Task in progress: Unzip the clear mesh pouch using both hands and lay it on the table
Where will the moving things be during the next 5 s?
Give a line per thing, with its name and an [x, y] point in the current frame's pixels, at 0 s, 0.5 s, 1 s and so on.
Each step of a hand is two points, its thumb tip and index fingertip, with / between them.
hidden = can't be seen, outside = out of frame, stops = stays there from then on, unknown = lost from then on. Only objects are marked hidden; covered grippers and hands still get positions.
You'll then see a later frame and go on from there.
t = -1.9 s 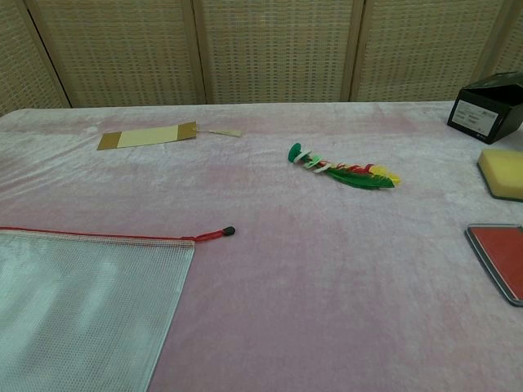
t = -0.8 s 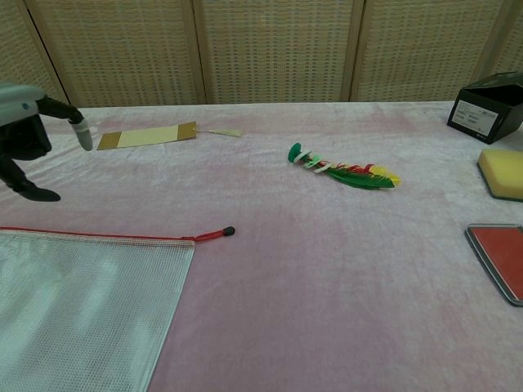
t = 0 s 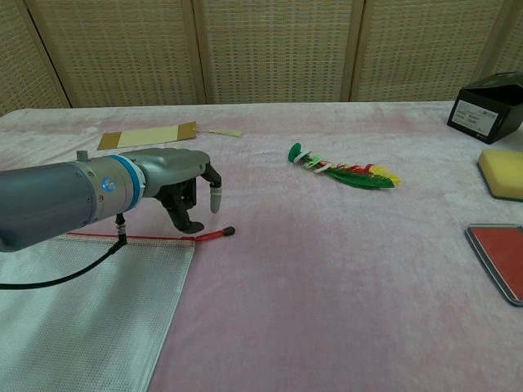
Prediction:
clear mesh pouch with red zipper: [78, 312] [78, 312] [78, 312] [78, 312] [81, 310] [94, 302] [119, 280] [174, 246] [196, 237] [213, 230] [227, 223]
left robot hand: [203, 227]/[215, 212] [209, 233]/[217, 220] [207, 238]/[215, 228] [209, 239]/[214, 232] [210, 228]/[213, 225] [217, 191]/[219, 188] [232, 142]/[234, 139] [263, 93]/[265, 89] [283, 81]/[285, 78] [299, 72]/[300, 68] [309, 62]/[310, 58]
right robot hand: outside outside outside outside outside outside outside [481, 189]/[446, 150] [380, 164]/[359, 145] [333, 146]/[325, 131] [303, 143]/[304, 128]

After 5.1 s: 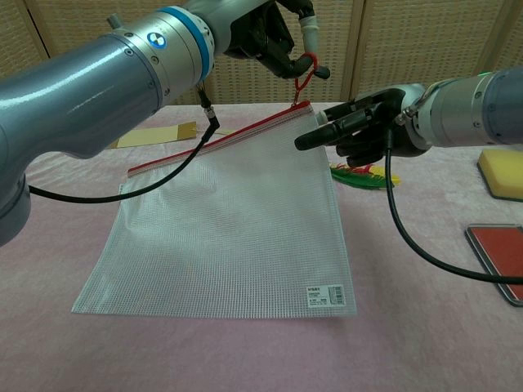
clear mesh pouch with red zipper: [230, 222] [239, 215] [244, 211] [258, 195] [289, 179] [311, 163] [321, 132] [316, 99] [328, 86] [330, 88] [360, 154]
left robot hand: [311, 60]/[311, 56] [307, 56]/[308, 53] [296, 61]/[298, 57] [270, 60]/[272, 55] [250, 67]/[252, 62] [241, 75]/[244, 70] [207, 74]/[209, 68] [159, 68]/[160, 62] [136, 69]/[138, 64] [136, 72]/[138, 66] [127, 82]/[125, 3]
right robot hand: [297, 144]/[299, 128] [301, 132]/[304, 127] [303, 120]/[307, 117] [311, 94]/[315, 91] [318, 65]/[322, 63] [326, 44]/[331, 43] [351, 14]/[356, 13] [379, 0]/[384, 0] [404, 0]/[409, 0] [406, 0]/[411, 0] [422, 22]/[433, 0]

